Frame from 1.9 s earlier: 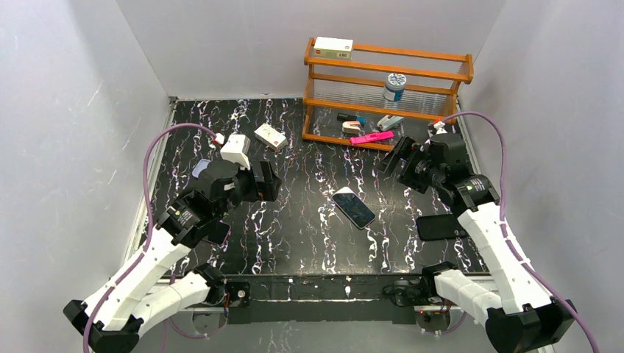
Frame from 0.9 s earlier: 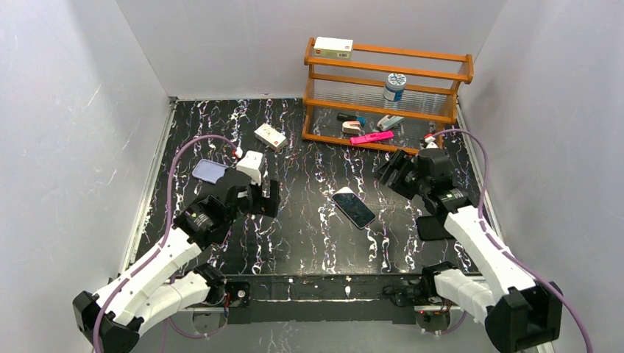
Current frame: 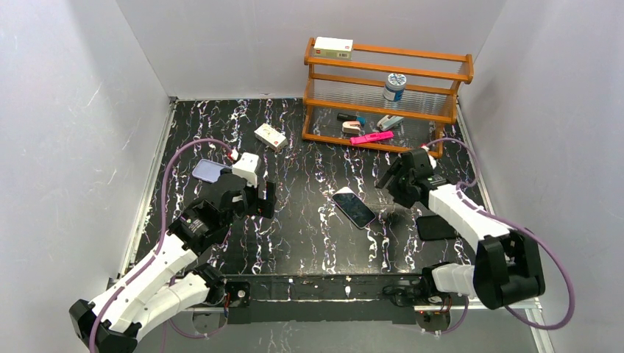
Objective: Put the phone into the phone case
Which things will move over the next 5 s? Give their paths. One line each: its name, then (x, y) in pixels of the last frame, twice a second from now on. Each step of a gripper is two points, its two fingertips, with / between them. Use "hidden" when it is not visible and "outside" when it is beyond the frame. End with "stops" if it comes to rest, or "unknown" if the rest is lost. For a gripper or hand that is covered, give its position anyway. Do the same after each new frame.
black phone case: (442, 227) (442, 227) (442, 227) (442, 227) (441, 227) (423, 218) (375, 196) (334, 201) (321, 219) stops
robot's left gripper: (246, 190)/(276, 195) (246, 190)/(275, 195) (244, 190)/(274, 195) (243, 190)/(274, 195) (243, 190)/(273, 194) (240, 189)/(270, 193) (251, 204)/(281, 203) (242, 194)/(271, 187) (243, 203)/(270, 196) stops
robot's right gripper: (378, 186)/(394, 199) (423, 193)/(428, 204) (425, 211)/(429, 220) (425, 214)/(428, 223) (425, 217)/(427, 221) (422, 209)/(422, 209) (371, 200)/(371, 200) (324, 225)/(324, 225) (319, 229)/(323, 228) (328, 211)/(352, 201) (338, 211)/(359, 199)

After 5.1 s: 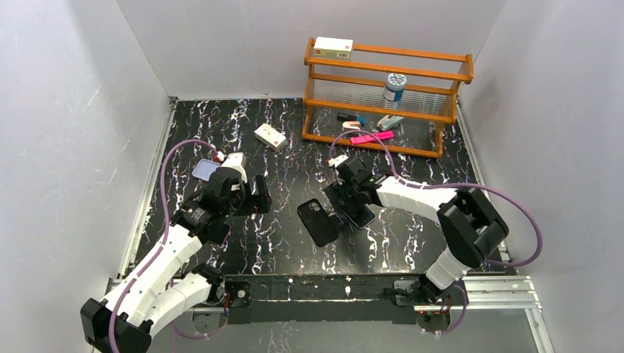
dark-screened smartphone: (354, 208) (354, 208) (353, 209) (348, 212) (328, 216) (317, 218) (311, 215) stops
robot's left gripper: (242, 203)/(270, 198) (242, 204)/(270, 199) (245, 206)/(271, 200) (252, 207)/(277, 201) (256, 209)/(279, 203) (259, 210)/(281, 203) (262, 216)/(282, 207) (267, 222)/(284, 213) (275, 225)/(290, 215) (278, 224)/(292, 215) (284, 223)/(296, 214)
robot's right gripper: (338, 211)/(359, 199) (341, 210)/(362, 198) (342, 209)/(359, 200) (337, 209)/(356, 204) (318, 212)/(336, 208) (307, 215)/(324, 212) (303, 210)/(320, 210) (297, 205)/(314, 208) (297, 209)/(315, 212) stops

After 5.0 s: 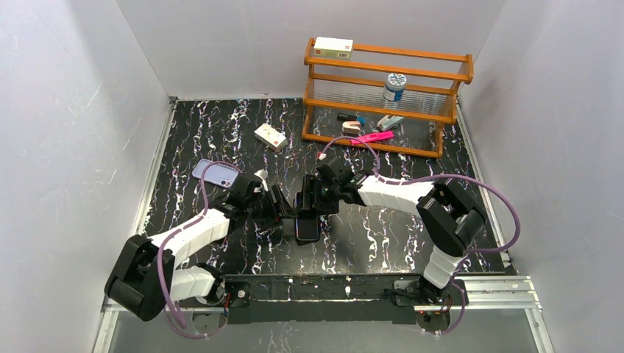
robot's left gripper: (283, 223)/(296, 214) (281, 223)/(294, 215) (283, 222)/(294, 215) (286, 215)/(295, 210) (295, 217)/(299, 215) (298, 217)/(300, 216) (296, 222)/(300, 220) (296, 223)/(299, 221) (297, 224)/(299, 222) (298, 227)/(302, 225) (293, 231)/(301, 226)
robot's right gripper: (297, 211)/(315, 214) (296, 212)/(316, 214) (304, 209)/(320, 209) (312, 209)/(324, 211) (310, 214)/(321, 216) (310, 213)/(320, 216) (310, 210)/(318, 216) (311, 209)/(318, 215) (311, 213)/(320, 219) (314, 220)/(325, 225) (315, 219)/(327, 225)

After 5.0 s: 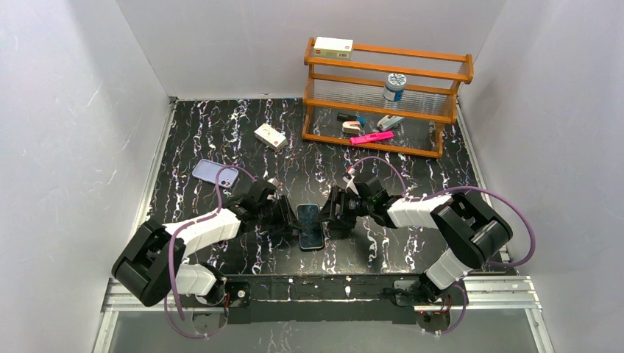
dark-screened smartphone: (310, 227) (310, 227) (310, 227) (308, 227) (305, 225) (305, 222) (305, 215) (311, 202) (316, 189) (318, 183) (318, 182)
black phone case: (310, 227) (310, 227) (310, 227) (308, 227) (306, 227) (304, 228) (304, 227) (310, 210) (316, 192) (318, 184) (318, 183)
robot's left gripper: (293, 231)/(301, 226) (292, 231)/(300, 227) (296, 231)/(299, 229) (296, 232)/(299, 230) (295, 232)/(298, 230) (295, 232)/(298, 230) (290, 220)/(304, 210) (301, 195)/(309, 186) (312, 192)/(312, 184) (311, 190)/(311, 188) (306, 188)/(309, 181)
robot's right gripper: (315, 219)/(327, 225) (313, 221)/(325, 227) (310, 221)/(324, 227) (307, 218)/(319, 224) (305, 216)/(313, 223) (309, 224)/(312, 226) (314, 214)/(314, 214) (328, 190)/(328, 190) (327, 186)/(327, 186) stops

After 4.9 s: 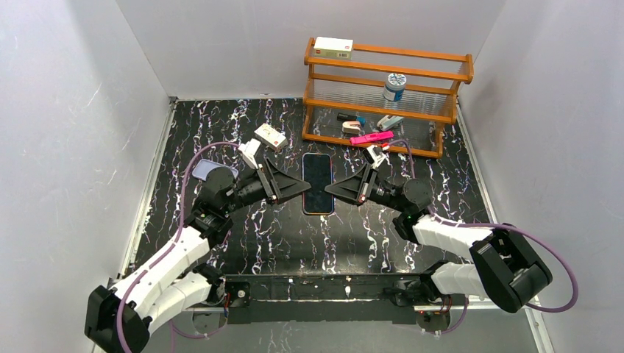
dark-screened smartphone: (318, 183) (320, 176) (320, 176) (318, 179) (319, 194) (318, 200) (317, 211) (316, 215) (317, 208) (320, 192) (321, 192)
black phone case: (318, 184) (320, 176) (320, 176) (318, 179) (319, 194) (318, 200) (317, 211) (316, 215) (317, 208) (320, 192) (321, 192)
robot's left gripper: (307, 189)/(310, 183) (308, 184)/(308, 179) (309, 182)/(309, 181) (306, 189)/(309, 185) (302, 183)/(307, 175) (305, 175)/(306, 174) (310, 184)/(311, 184) (310, 188)/(311, 188) (302, 192)/(311, 189) (307, 197)/(313, 193) (308, 197)/(310, 196)
robot's right gripper: (324, 187)/(324, 187) (327, 180)/(327, 180) (326, 179)/(325, 179) (324, 181)/(324, 181) (325, 195)/(325, 195) (325, 202)/(324, 202) (325, 202)/(323, 202) (321, 197)/(321, 197) (322, 192)/(322, 192) (331, 174)/(331, 174) (332, 175)/(332, 175)

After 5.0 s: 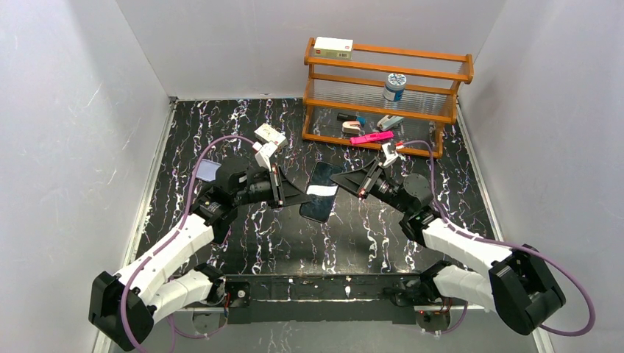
dark-screened smartphone: (321, 192) (318, 196) (317, 199) (315, 196) (314, 193) (308, 203) (307, 207) stops
black phone case: (321, 192) (318, 196) (317, 199) (315, 196) (314, 193) (308, 203) (307, 208) stops
robot's left gripper: (308, 197)/(310, 196) (307, 200)/(313, 195) (314, 195)/(315, 194) (311, 185)/(312, 184) (311, 189)/(312, 188) (304, 203)/(306, 201) (303, 209)/(309, 203) (281, 210)/(296, 198) (241, 212)/(259, 194) (203, 234)/(217, 209) (197, 241)/(208, 214)
robot's right gripper: (332, 176)/(332, 176) (323, 182)/(323, 182) (325, 183)/(325, 187) (325, 197)/(325, 200) (326, 202)/(326, 203) (332, 191)/(342, 197) (338, 196)/(352, 201) (337, 198)/(352, 203) (333, 199)/(347, 205) stops

